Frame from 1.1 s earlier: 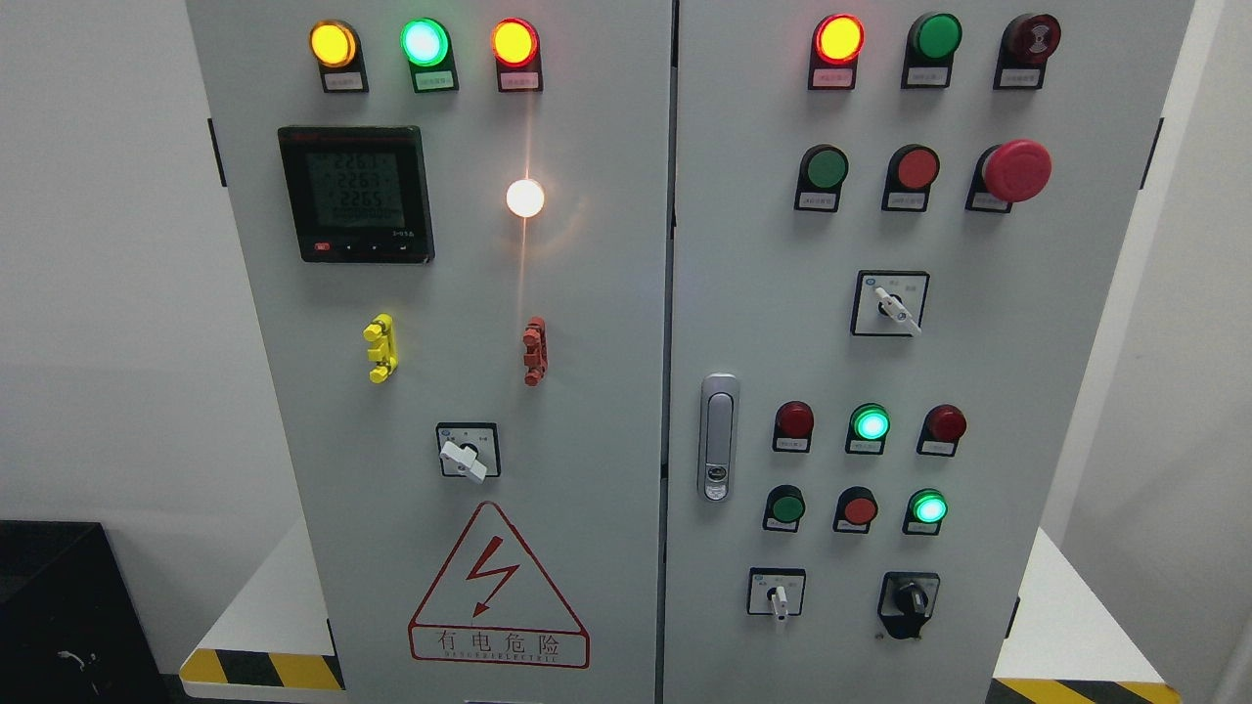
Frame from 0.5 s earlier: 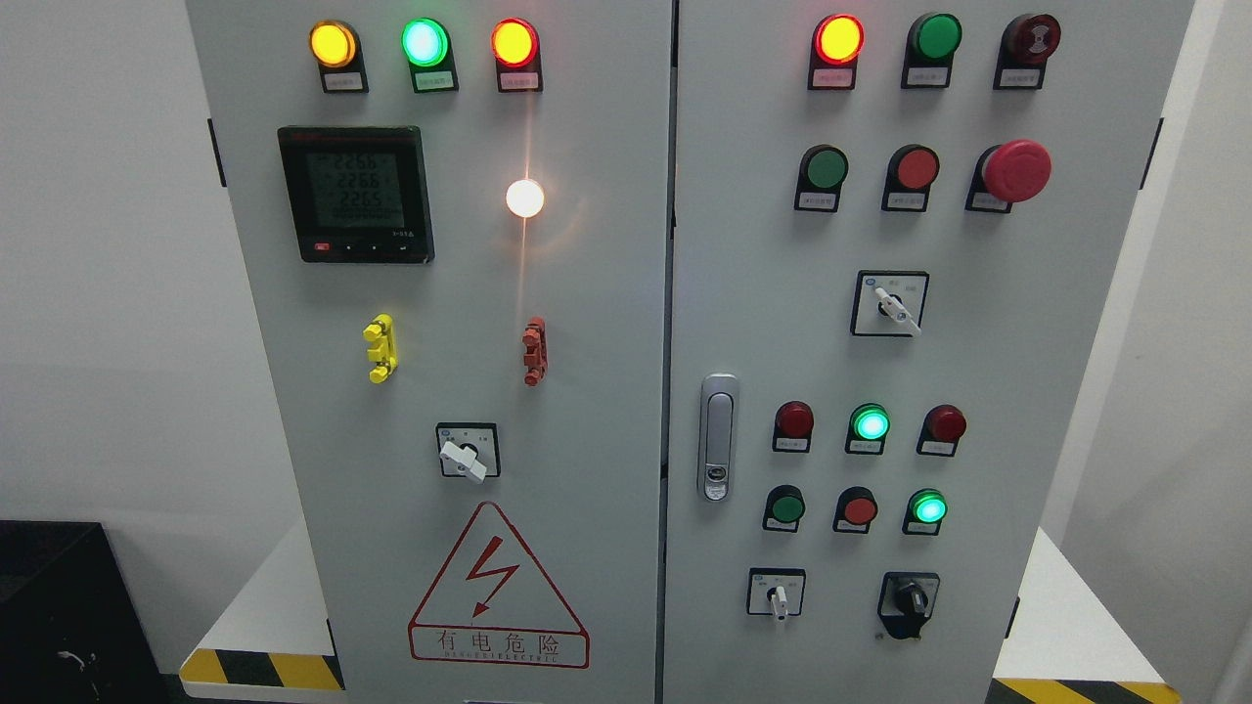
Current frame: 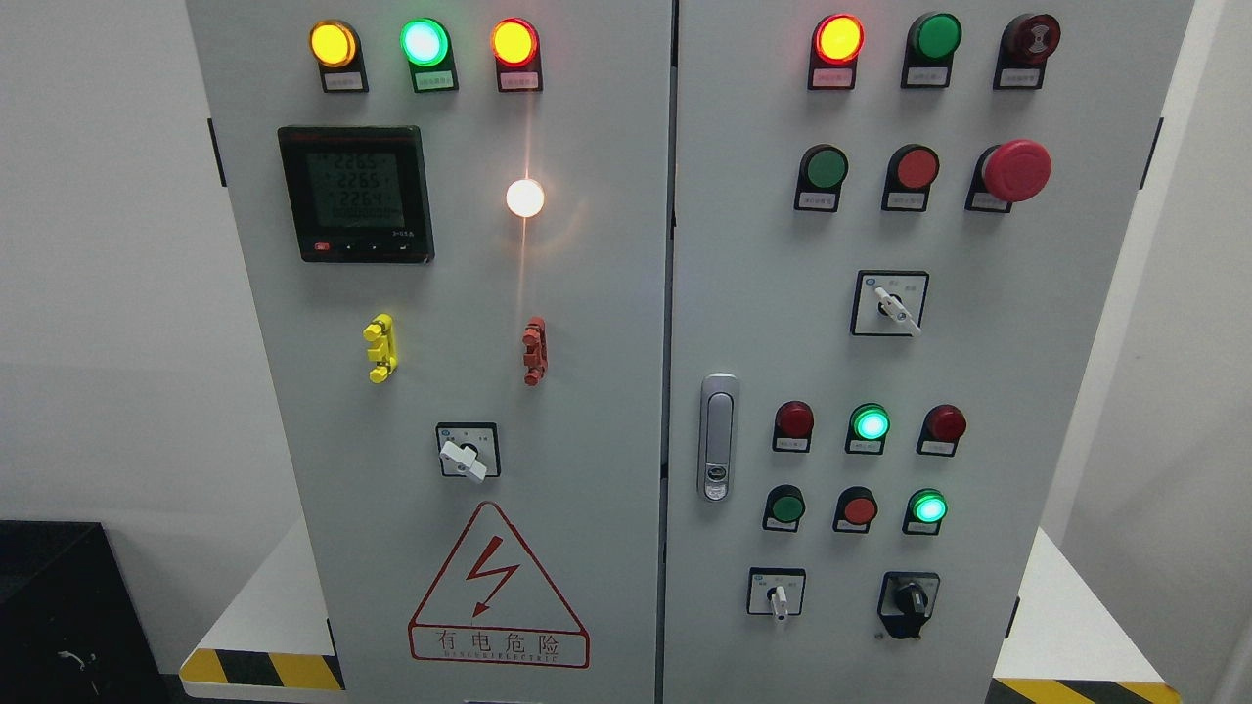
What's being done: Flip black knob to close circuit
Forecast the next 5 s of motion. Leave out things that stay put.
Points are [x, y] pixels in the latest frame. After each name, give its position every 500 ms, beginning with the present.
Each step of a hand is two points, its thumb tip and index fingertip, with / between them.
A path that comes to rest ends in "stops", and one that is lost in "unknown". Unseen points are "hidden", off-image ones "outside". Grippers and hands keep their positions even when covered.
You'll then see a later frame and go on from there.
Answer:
robot hand: outside outside outside outside outside outside outside outside [857, 679]/[929, 686] [867, 653]/[940, 667] [876, 634]/[951, 653]

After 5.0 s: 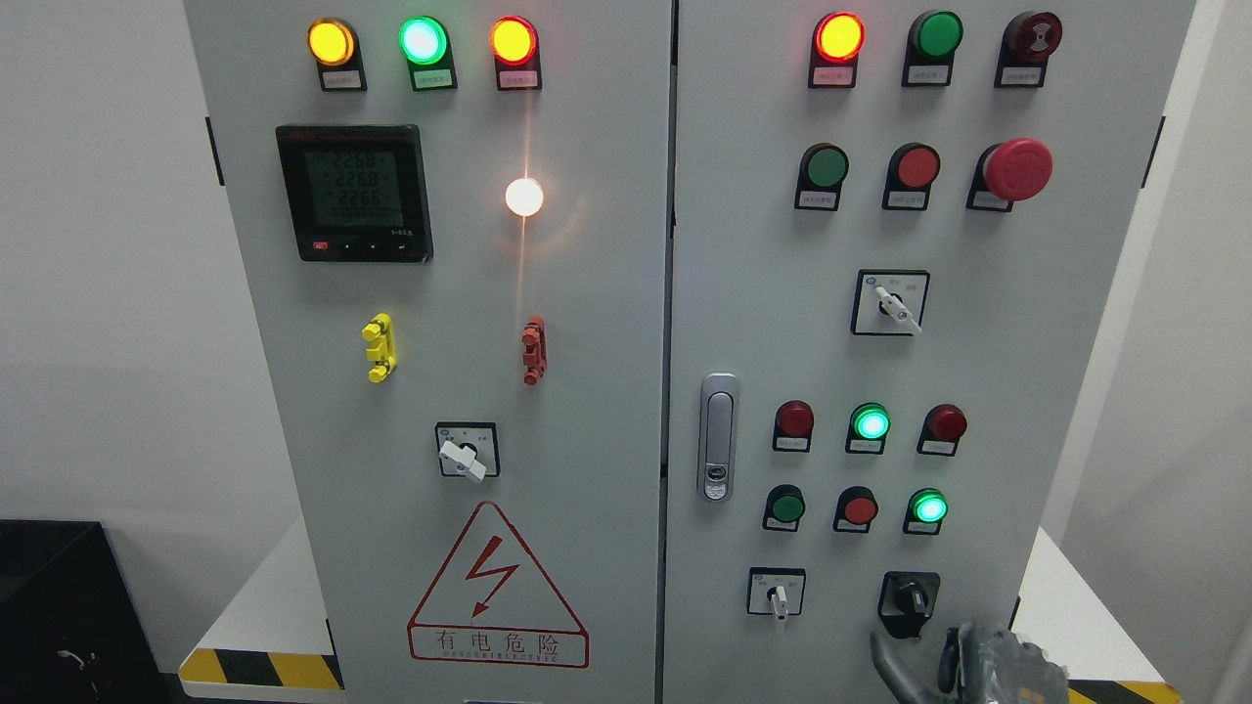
robot hand: [876, 634]/[951, 653] [886, 624]/[959, 643] [896, 621]/[971, 642] [907, 627]/[983, 644] [920, 631]/[996, 645] [923, 630]/[1000, 641] [924, 629]/[1000, 640] [915, 628]/[991, 643] [896, 631]/[970, 648] [870, 649]/[944, 659] [861, 694]/[933, 692]

